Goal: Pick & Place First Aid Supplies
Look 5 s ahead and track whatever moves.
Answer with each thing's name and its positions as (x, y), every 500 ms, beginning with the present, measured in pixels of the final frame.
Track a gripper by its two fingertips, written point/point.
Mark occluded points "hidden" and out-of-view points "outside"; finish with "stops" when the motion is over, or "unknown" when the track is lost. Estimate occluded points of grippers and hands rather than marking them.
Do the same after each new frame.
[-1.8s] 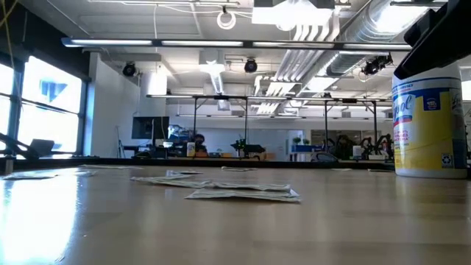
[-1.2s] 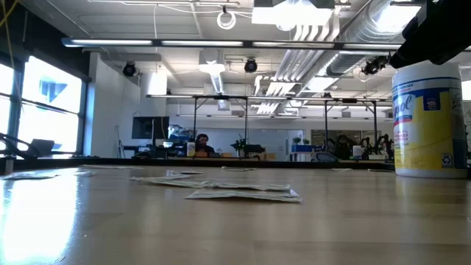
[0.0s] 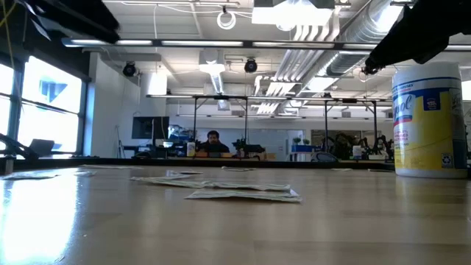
paper-wrapped adhesive bandage: (179, 183) (179, 183) (179, 183) (180, 182) (180, 182) (178, 178) (180, 143) (6, 51) hidden hidden hidden
robot's left gripper: (121, 42)/(120, 31) (158, 145)/(169, 143) (148, 170)/(161, 169) (142, 177)/(154, 175) (142, 185)/(153, 184) (151, 181)/(151, 181) (159, 135)/(159, 135) (23, 51)/(23, 51) outside outside outside
robot's right gripper: (370, 61)/(367, 66) (365, 59)/(363, 64) (364, 58)/(361, 63) (362, 57)/(360, 62) (363, 57)/(360, 62) (363, 58)/(360, 62) (366, 61)/(362, 65) (360, 64)/(358, 68) (352, 65)/(350, 69) (346, 69)/(346, 72) (346, 68)/(346, 72)

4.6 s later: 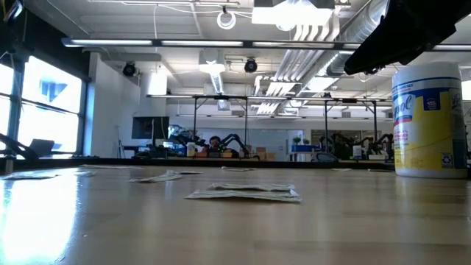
paper-wrapped adhesive bandage: (157, 178) (157, 178) (157, 178) (157, 178) (157, 178) (160, 178) (165, 149) hidden hidden hidden hidden
robot's left gripper: outside outside (92, 16)/(80, 2) (153, 119)/(149, 117) (155, 165)/(154, 171) (151, 180)/(151, 183) (158, 156)/(158, 156) (84, 33)/(84, 33) outside outside outside
robot's right gripper: (346, 68)/(346, 72) (345, 68)/(345, 71) (341, 57)/(341, 62) (340, 55)/(339, 60) (342, 56)/(341, 61) (346, 54)/(345, 59) (346, 55)/(345, 60) (347, 57)/(346, 62) (347, 58)/(346, 62) (348, 57)/(347, 62) (355, 58)/(352, 64)

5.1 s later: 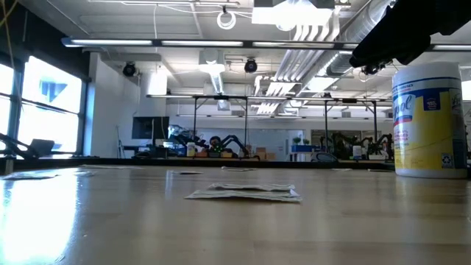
paper-wrapped adhesive bandage: (252, 187) (253, 187) (255, 187) (257, 188) (256, 183) (224, 111) (10, 57) hidden hidden hidden hidden
robot's left gripper: outside (137, 63)/(130, 51) (213, 163)/(216, 167) (214, 191)/(216, 198) (214, 192)/(214, 192) (193, 97)/(193, 97) outside outside outside outside outside
robot's right gripper: (354, 58)/(352, 64) (360, 50)/(355, 57) (378, 40)/(371, 49) (379, 37)/(372, 46) (376, 38)/(370, 46) (376, 38)/(369, 47) (365, 45)/(360, 52) (359, 47)/(355, 53) (363, 47)/(358, 53) (366, 47)/(361, 54) (365, 27)/(359, 37)

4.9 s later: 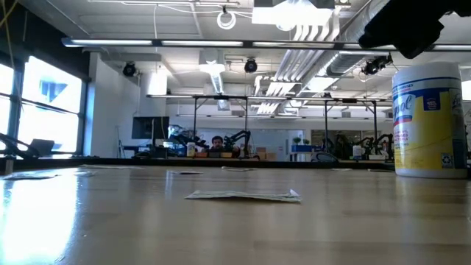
paper-wrapped adhesive bandage: (244, 196) (244, 196) (244, 196) (244, 196) (247, 194) (245, 185) (211, 169) hidden hidden hidden hidden
robot's left gripper: outside (142, 23)/(128, 4) (209, 152)/(205, 152) (201, 182)/(203, 185) (196, 197)/(198, 203) (202, 203)/(202, 204) (140, 124)/(140, 124) outside outside outside outside
robot's right gripper: (367, 36)/(361, 45) (365, 25)/(359, 36) (392, 8)/(382, 20) (387, 12)/(379, 23) (387, 14)/(379, 24) (387, 14)/(379, 25) (390, 16)/(382, 27) (384, 19)/(377, 29) (375, 26)/(369, 36) (374, 26)/(368, 36) (370, 29)/(365, 38)

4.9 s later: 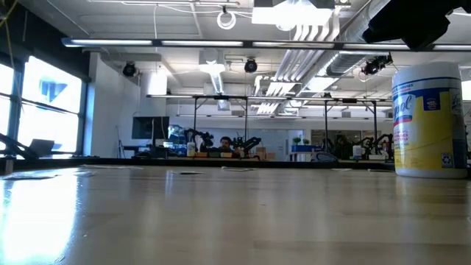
small white wipe packet: (30, 177) (30, 177) (30, 177) (34, 177) (47, 177) (47, 177) (86, 179) (101, 180) (111, 180) (128, 180) (136, 182)
robot's left gripper: outside (53, 109)/(44, 110) (47, 161)/(41, 165) (58, 174)/(49, 179) (144, 151)/(136, 145) (47, 146)/(36, 151) (88, 174)/(82, 178) (111, 146)/(107, 147) (99, 165)/(96, 170) (159, 168)/(158, 170) (161, 95)/(165, 94)
robot's right gripper: (371, 29)/(366, 38) (370, 29)/(365, 38) (366, 76)/(361, 82) (347, 91)/(342, 95) (340, 89)/(336, 94) (338, 97)/(334, 101) (334, 88)/(329, 94) (274, 103)/(271, 108) (247, 109)/(245, 114) (187, 108)/(189, 110) (178, 151)/(181, 149)

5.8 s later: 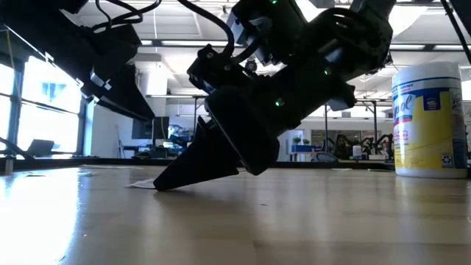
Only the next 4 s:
small white wipe packet: (149, 184) (169, 176) (181, 171) hidden hidden hidden hidden hidden hidden
robot's left gripper: (148, 117)/(153, 115) (147, 117)/(152, 116) (145, 119)/(151, 118) (145, 120)/(150, 119) (145, 120)/(151, 118) (146, 121)/(151, 118) (163, 130)/(171, 128) (176, 162)/(186, 161) (188, 175)/(197, 176)
robot's right gripper: (171, 206)/(175, 201) (173, 195)/(174, 195) (225, 108)/(225, 108) outside outside outside outside/(426, 1) (291, 19)/(287, 31) (274, 82)/(272, 88)

